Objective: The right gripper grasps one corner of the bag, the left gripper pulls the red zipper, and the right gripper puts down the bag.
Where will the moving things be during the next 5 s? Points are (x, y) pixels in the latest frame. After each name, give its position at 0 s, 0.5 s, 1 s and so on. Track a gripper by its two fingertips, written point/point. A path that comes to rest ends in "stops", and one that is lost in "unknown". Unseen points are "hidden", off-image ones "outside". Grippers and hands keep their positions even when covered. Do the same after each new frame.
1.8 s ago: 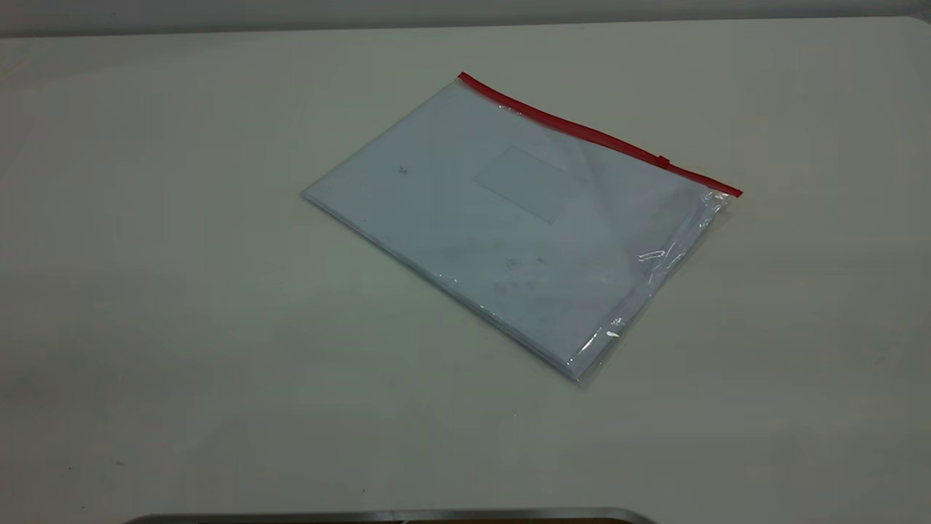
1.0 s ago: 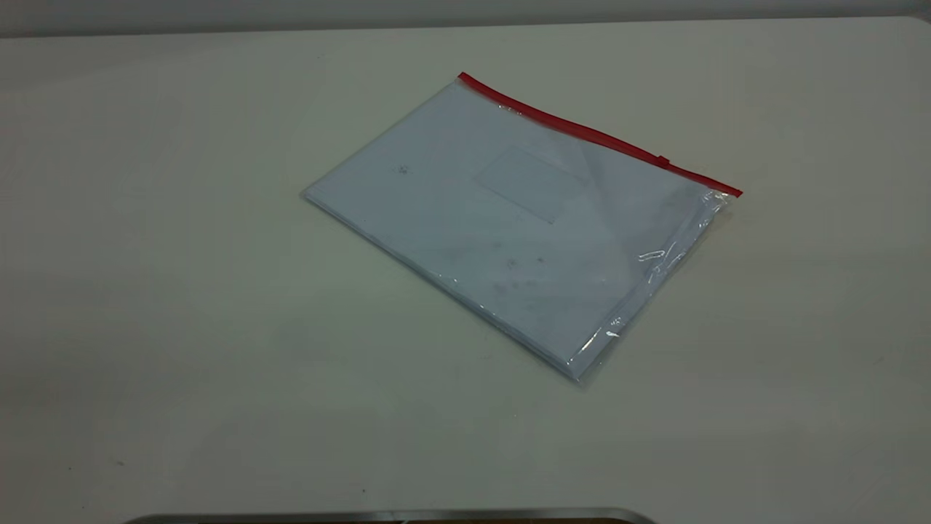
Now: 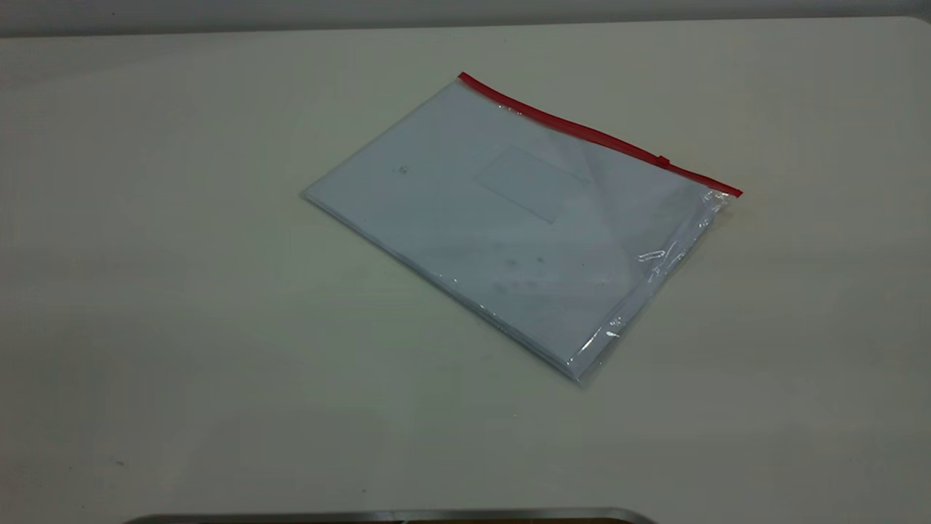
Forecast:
clear plastic bag with red zipper: (527, 217) (527, 217) (527, 217) (527, 217) (527, 217) (527, 217) (527, 217) (526, 216) (523, 213) (510, 213) (461, 227)
robot's left gripper: outside outside outside outside (129, 8)/outside (128, 6)/outside (128, 6)/outside (131, 2)/outside (131, 2)/outside outside/(214, 3) outside/(322, 7)
robot's right gripper: outside outside outside (826, 144)/(899, 158) (698, 164)/(750, 179) (714, 193)/(751, 216) (693, 202)/(726, 222) (671, 206)/(696, 226) (666, 200)/(678, 209) (658, 186)/(659, 186) (596, 160)/(596, 159)

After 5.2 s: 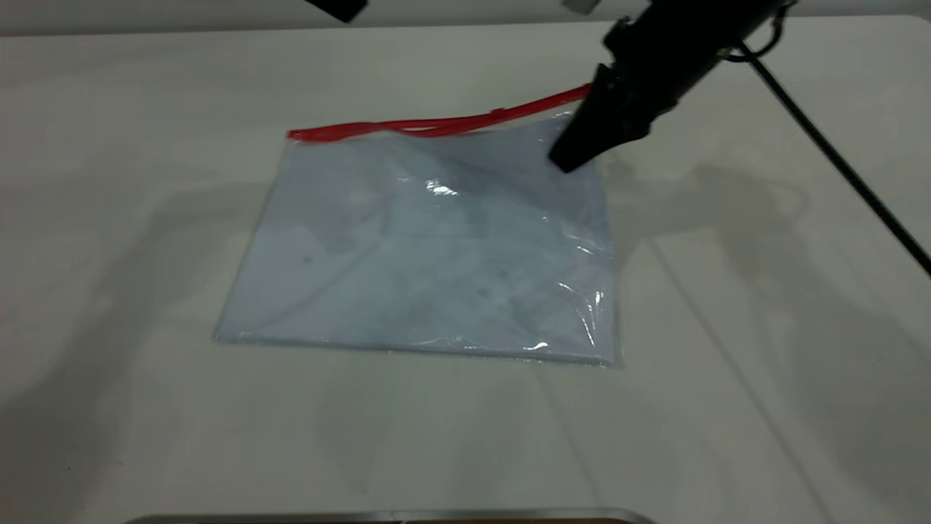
clear plastic bag with red zipper: (432, 236) (397, 227) (372, 218) (368, 217) (368, 217) (368, 217) (399, 206) (454, 187) (512, 167) (546, 169) (538, 195)
robot's left gripper: outside/(357, 9) (403, 42)/(406, 76) (434, 36)/(430, 78) (434, 63)/(432, 97) (433, 71)/(432, 88) (425, 75)/(425, 85) (424, 77)/(424, 81) (419, 69)/(419, 73) (368, 86)/(369, 90) (340, 95)/(341, 99) (332, 87)/(340, 110)
robot's right gripper: (565, 160)/(565, 158) (515, 142)/(515, 139) (485, 110)/(486, 106) (483, 110)/(484, 107) (483, 110)/(484, 106) (482, 110)/(483, 107) (482, 109)/(483, 105) (548, 53)/(549, 51) (633, 29)/(636, 27) (665, 23)/(670, 22) (658, 26)/(684, 27)

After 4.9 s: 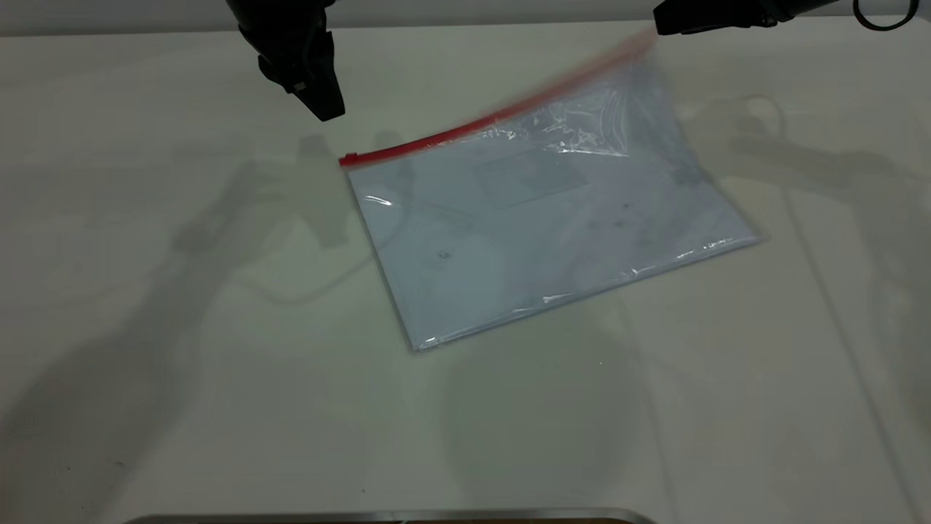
robot's left gripper: (334, 94)/(338, 109) outside outside outside outside outside outside outside outside outside outside
robot's right gripper: (659, 23)/(679, 23) outside outside outside outside outside outside outside stops

